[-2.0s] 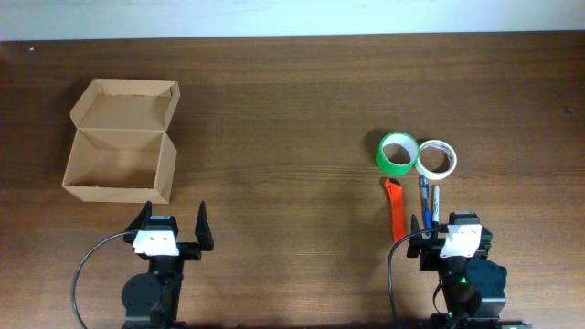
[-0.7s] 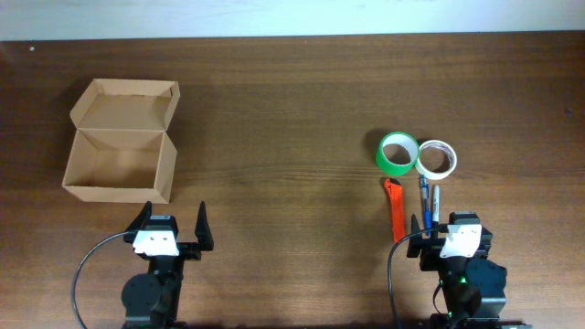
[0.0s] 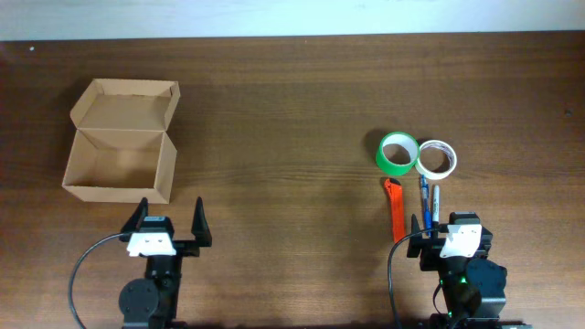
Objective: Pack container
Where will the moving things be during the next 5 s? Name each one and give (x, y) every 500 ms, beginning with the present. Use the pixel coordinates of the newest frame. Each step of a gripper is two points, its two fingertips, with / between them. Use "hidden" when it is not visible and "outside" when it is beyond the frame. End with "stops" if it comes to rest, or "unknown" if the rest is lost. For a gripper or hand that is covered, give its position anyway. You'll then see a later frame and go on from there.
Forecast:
open cardboard box: (122, 141) (122, 141) (122, 141) (122, 141) (122, 141) (123, 142) (123, 144) (124, 147) (143, 143) (184, 128) (293, 76)
robot's left gripper: (146, 200)/(196, 198) (151, 206)/(198, 200) (87, 131)/(143, 118) (83, 116)/(135, 105) (114, 137)/(134, 133) (142, 157)/(170, 153) (151, 167)/(180, 168) (158, 167)/(183, 169) (178, 164)/(178, 164) (214, 145)/(214, 145) (320, 104)/(321, 105)
robot's right gripper: (414, 217)/(463, 214) (406, 219)/(452, 215) (425, 185)/(478, 181) (508, 109)/(564, 123) (528, 127)/(568, 154) stops

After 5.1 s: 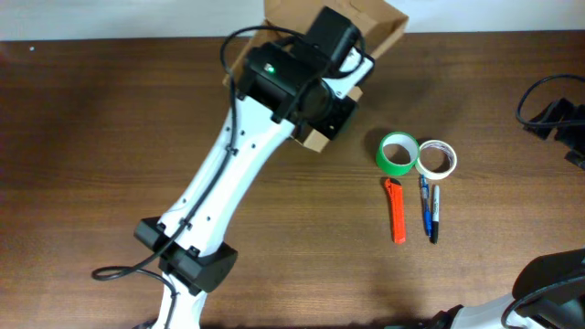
open cardboard box: (315, 66) (316, 118) (321, 122) (318, 127) stops
robot's left gripper: (336, 115)/(336, 115) (352, 154)/(352, 154) (357, 151)/(357, 151) (351, 156)/(359, 157) (339, 136)/(369, 146) (242, 56)/(280, 61) outside/(50, 31) (17, 123)/(73, 100) (57, 165)/(107, 145) stops
robot's right gripper: (527, 126)/(566, 154) (527, 126)/(566, 154) (527, 126)/(566, 154) (527, 126)/(566, 154) (527, 126)/(566, 154) (527, 126)/(566, 154) (534, 106)/(569, 136) (471, 106)/(507, 130) (392, 116)/(442, 114) (399, 115)/(449, 119) (389, 143)/(424, 155)

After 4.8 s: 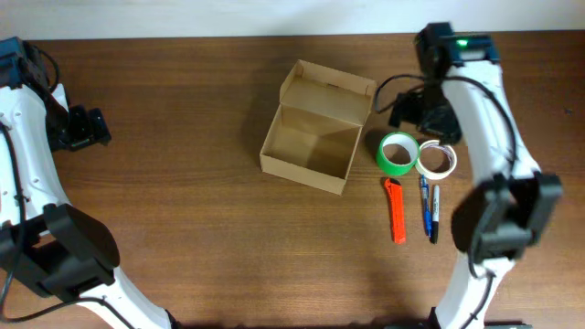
green tape roll: (398, 154) (398, 154) (397, 154) (396, 154) (396, 156) (395, 152) (415, 89) (340, 106) (304, 120) (300, 127) (295, 133)
white tape roll: (436, 159) (436, 159) (436, 160) (435, 162) (434, 165) (435, 173) (435, 175) hidden hidden hidden (435, 175)
grey marker with black cap: (435, 214) (435, 214) (435, 214) (435, 214) (435, 215) (435, 224) (435, 226) hidden hidden hidden hidden
robot's right gripper: (396, 132)/(435, 144) (388, 140)/(423, 153) (399, 150)/(433, 163) (402, 164)/(419, 170) (403, 164)/(418, 169) (410, 163)/(411, 164) (437, 98)/(437, 98) (351, 106)/(352, 106) (320, 121)/(321, 120) (314, 122)/(314, 122) (311, 128)/(311, 128)

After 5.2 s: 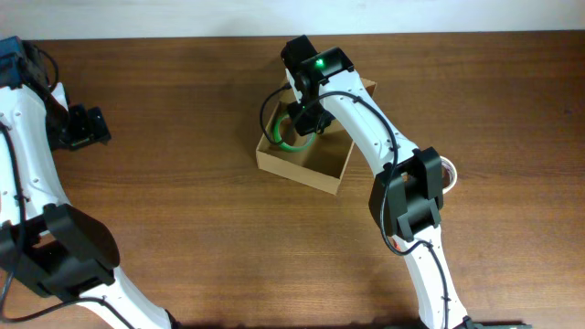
white tape roll: (435, 175) (435, 175) (435, 175) (435, 175) (435, 175) (435, 175) (435, 175) (436, 175) (441, 166) (449, 142) (364, 119)
robot's right gripper: (310, 127)/(310, 127) (309, 133)/(311, 132) (308, 138)/(317, 134) (373, 66)/(402, 58) (497, 126)/(527, 130) (453, 172)/(481, 180) (438, 174)/(458, 183) (453, 182)/(458, 185) (454, 185)/(455, 185) (466, 146)/(467, 146) (380, 105)/(381, 105)

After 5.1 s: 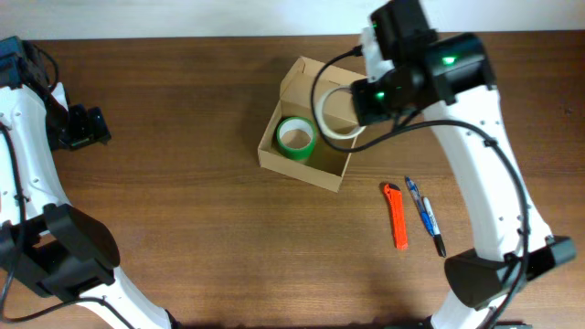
white tape roll: (341, 112) (318, 128) (325, 146) (334, 156) stops
robot's right gripper: (364, 108)/(365, 108) (333, 123)/(333, 123) (346, 134)/(347, 134) (351, 151)/(352, 151) (354, 150)/(356, 150) (341, 137)/(346, 135) (329, 130)/(329, 130) (327, 156)/(327, 156) (326, 161)/(326, 161) (340, 155)/(340, 155) (323, 154)/(323, 154)

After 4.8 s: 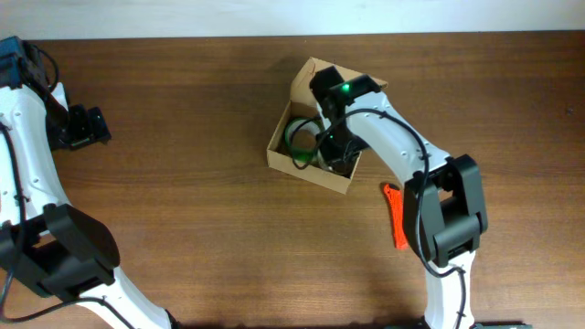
open cardboard box: (327, 125) (327, 125) (327, 125) (339, 128) (341, 128) stops
green tape roll: (303, 140) (303, 139) (303, 139) (315, 143) (317, 144) stops
white tape roll: (336, 155) (337, 156) (337, 156) (352, 156) (353, 157) (354, 158) (355, 159) stops
robot's right gripper: (340, 160)/(340, 160) (316, 144)/(316, 144) (311, 143)/(311, 143) (334, 144)/(334, 144) (331, 150)/(331, 150) (333, 145)/(333, 145) (338, 147)/(338, 147) (342, 112)/(342, 112) (385, 100)/(385, 100) (499, 164)/(505, 164) (415, 205)/(429, 205)

